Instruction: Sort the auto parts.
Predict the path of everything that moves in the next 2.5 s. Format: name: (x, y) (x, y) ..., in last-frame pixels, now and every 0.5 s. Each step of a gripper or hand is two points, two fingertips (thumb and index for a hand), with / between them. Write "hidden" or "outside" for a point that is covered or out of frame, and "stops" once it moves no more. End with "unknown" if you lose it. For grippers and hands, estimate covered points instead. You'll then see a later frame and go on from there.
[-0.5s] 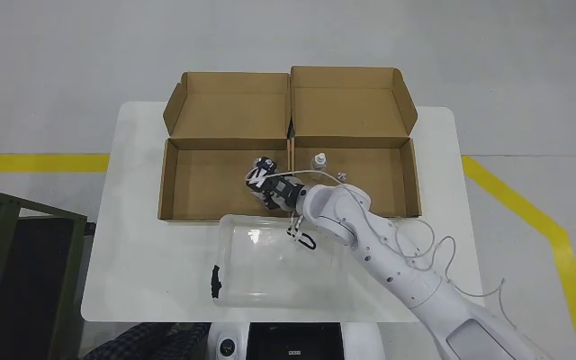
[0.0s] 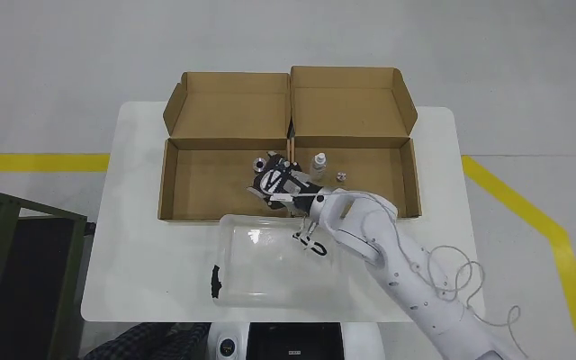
robot's right gripper: (247, 192)/(271, 156) (298, 186)/(336, 149) (354, 203)/(407, 169) (386, 211)/(443, 184) stops

